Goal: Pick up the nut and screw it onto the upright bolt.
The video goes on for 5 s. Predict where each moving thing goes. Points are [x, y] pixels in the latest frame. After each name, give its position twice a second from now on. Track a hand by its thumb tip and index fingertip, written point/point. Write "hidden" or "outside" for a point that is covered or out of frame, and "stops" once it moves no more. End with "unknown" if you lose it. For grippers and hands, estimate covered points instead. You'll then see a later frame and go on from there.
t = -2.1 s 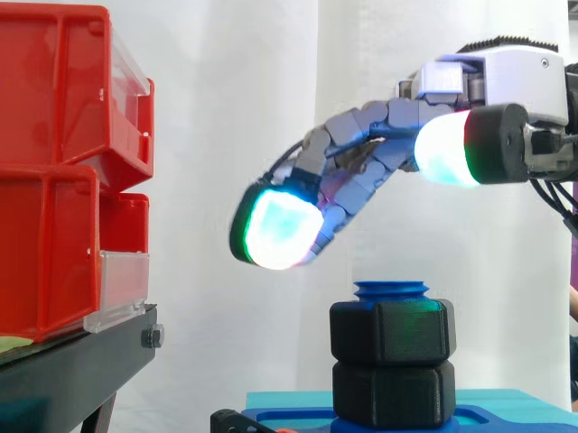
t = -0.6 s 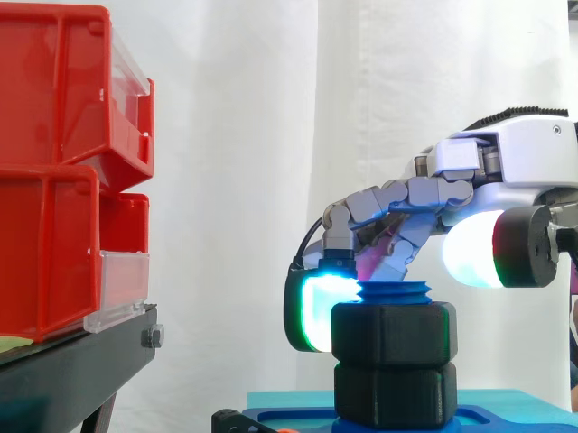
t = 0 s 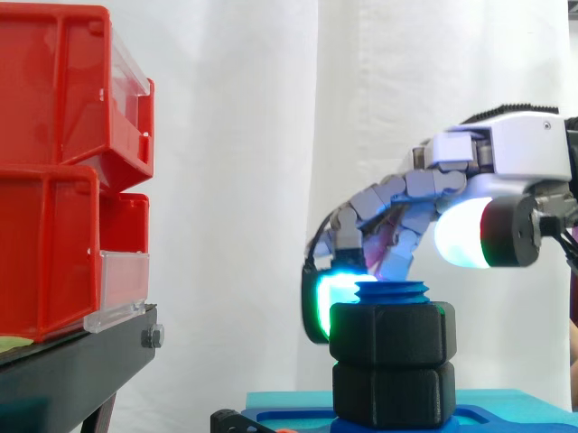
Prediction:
robot hand with glowing fingertips: [440, 235]/[341, 337] [428, 198]/[289, 300] [448, 237]/[296, 345] [450, 246]/[310, 349] [450, 260]/[345, 351] [449, 259]/[359, 348] [439, 228]/[310, 334] [433, 171]/[284, 286] [446, 124]/[309, 237] [512, 98]/[427, 200] [576, 72]/[545, 163]

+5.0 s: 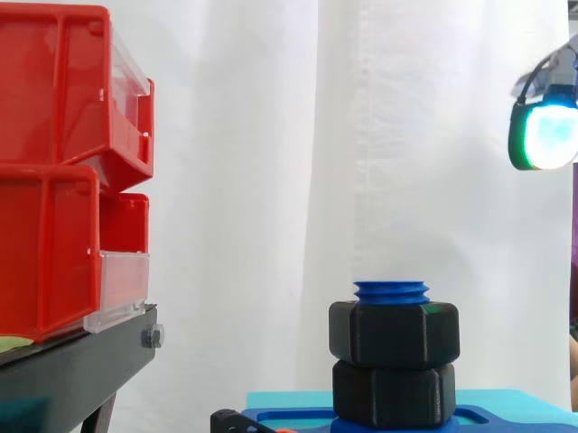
robot hand with glowing fingertips: [576, 72]/[545, 163] [576, 83]/[570, 168] [576, 88]/[568, 170] [576, 80]/[560, 157] [576, 73]/[567, 147] [576, 74]/[567, 149] [576, 75]/[570, 150] [576, 78]/[576, 154] [576, 82]/[576, 159] stops

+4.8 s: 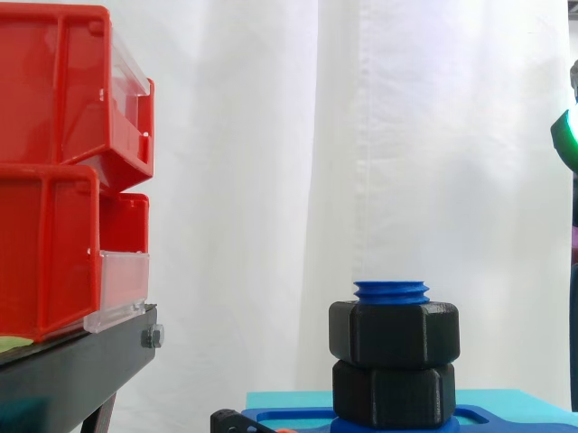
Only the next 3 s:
robot hand with glowing fingertips: [576, 85]/[576, 161] [576, 85]/[576, 161] [576, 85]/[576, 161] [576, 85]/[576, 161] [576, 85]/[576, 161] [576, 88]/[576, 165] [576, 78]/[553, 154]

